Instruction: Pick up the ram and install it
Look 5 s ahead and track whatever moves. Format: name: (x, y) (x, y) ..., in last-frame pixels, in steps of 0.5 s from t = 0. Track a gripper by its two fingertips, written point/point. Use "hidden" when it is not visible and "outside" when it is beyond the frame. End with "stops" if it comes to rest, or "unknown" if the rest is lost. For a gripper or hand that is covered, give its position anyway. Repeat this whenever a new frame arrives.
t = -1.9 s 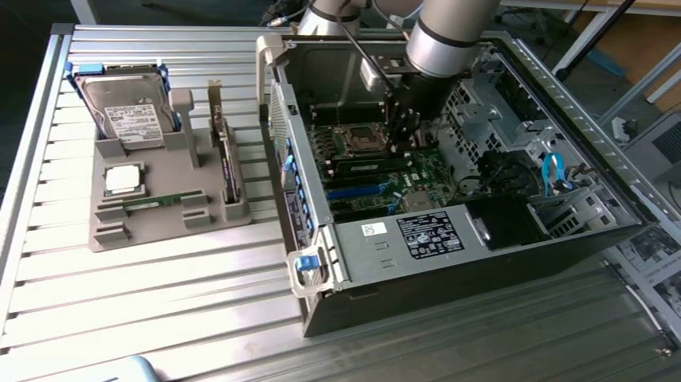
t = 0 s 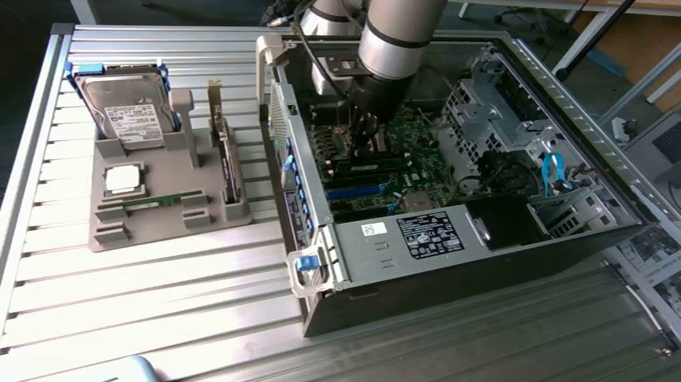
gripper: (354, 160)/(354, 161) (351, 163)/(351, 163) (350, 165)/(350, 165) (349, 165)/(349, 165) (351, 159)/(351, 160) (355, 156)/(355, 157) (361, 155)/(361, 155) (370, 152)/(370, 153) (379, 150)/(379, 150) (386, 147)/(386, 148) (394, 143)/(394, 143)

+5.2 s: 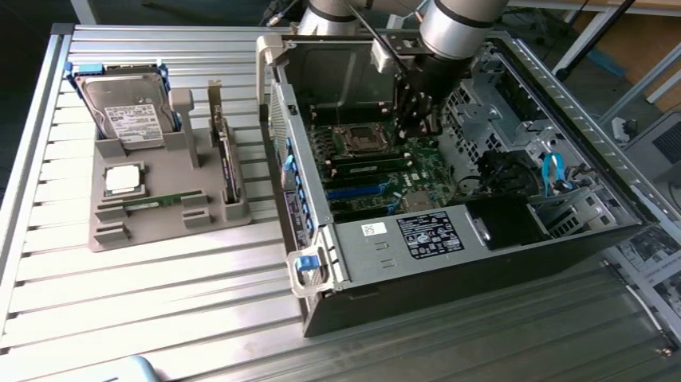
gripper: (397, 141)/(397, 141) (403, 136)/(403, 136) (411, 129)/(411, 130) (417, 122)/(418, 123) (423, 112)/(423, 112) stops

